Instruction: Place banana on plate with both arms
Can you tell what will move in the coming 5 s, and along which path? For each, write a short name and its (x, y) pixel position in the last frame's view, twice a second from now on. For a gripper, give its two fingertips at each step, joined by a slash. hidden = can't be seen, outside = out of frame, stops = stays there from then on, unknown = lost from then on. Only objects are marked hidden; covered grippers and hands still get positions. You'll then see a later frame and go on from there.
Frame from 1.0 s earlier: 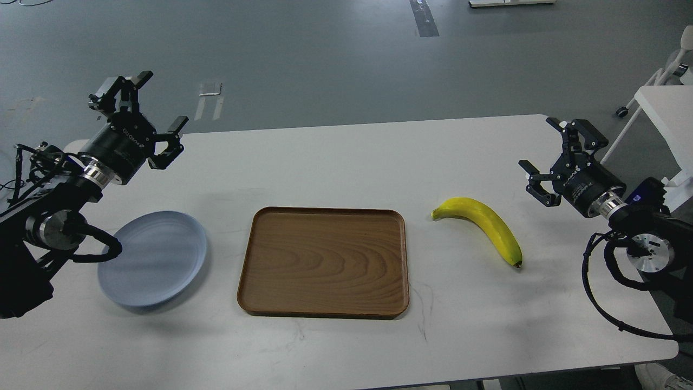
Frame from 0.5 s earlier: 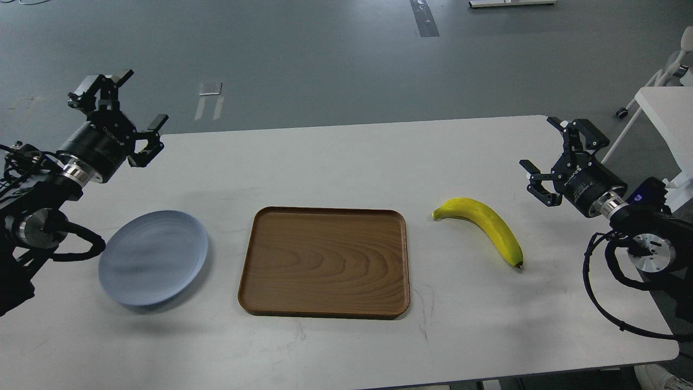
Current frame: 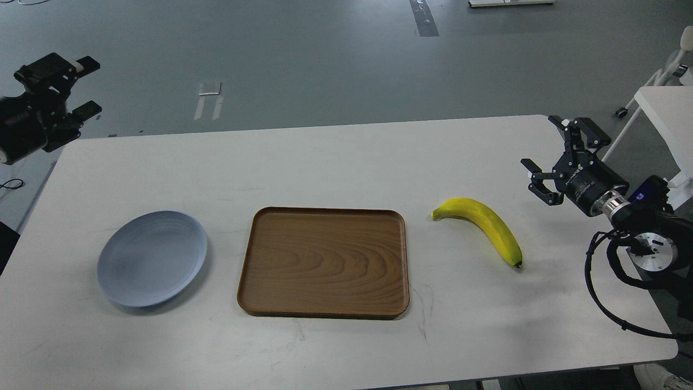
light blue plate: (153, 258) (153, 258) (153, 258) (153, 258) (153, 263) (196, 240) (270, 200) (346, 242) (351, 251) stops
robot's left gripper: (96, 62)/(97, 101) (160, 204)/(128, 200) (123, 239)/(85, 237) (117, 255)/(94, 256) (107, 258)/(107, 258) (113, 219)/(113, 219) (237, 173)/(237, 173) (319, 210)/(319, 210) (335, 222)/(306, 206) (281, 78)/(282, 119) (180, 71)/(206, 113)
robot's right gripper: (556, 117)/(528, 156) (554, 119)/(527, 159) (554, 118)/(527, 157) (554, 118)/(527, 157) (554, 119)/(527, 158) (556, 119)/(528, 158) (562, 117)/(535, 156) (578, 119)/(550, 158) (588, 120)/(560, 160) (584, 128)/(559, 168) (526, 160)/(544, 186)

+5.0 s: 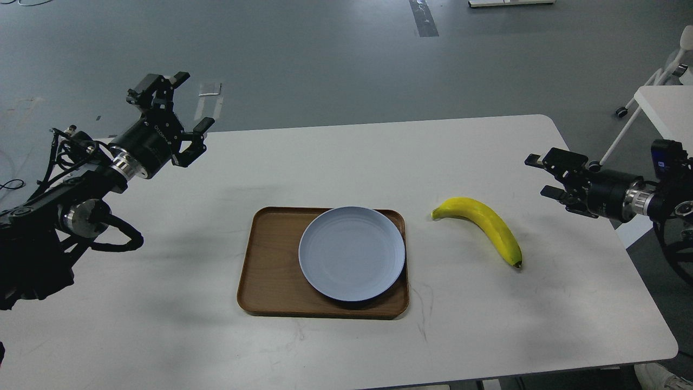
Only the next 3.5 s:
yellow banana: (483, 225) (483, 225) (481, 225) (461, 223) (410, 232) (358, 242) (348, 244) (348, 244)
robot's left gripper: (181, 72)/(207, 113) (181, 69)/(207, 111) (181, 69)/(207, 111) (179, 67)/(206, 109) (178, 62)/(206, 104) (171, 57)/(199, 99) (170, 55)/(198, 98) (183, 65)/(211, 107)
robot's right gripper: (530, 158)/(544, 187) (487, 221)/(520, 210) (486, 230)/(486, 230) (469, 200)/(469, 200) (374, 219)/(374, 219) (346, 246)/(372, 224) (377, 116)/(405, 129) (485, 95)/(468, 137)

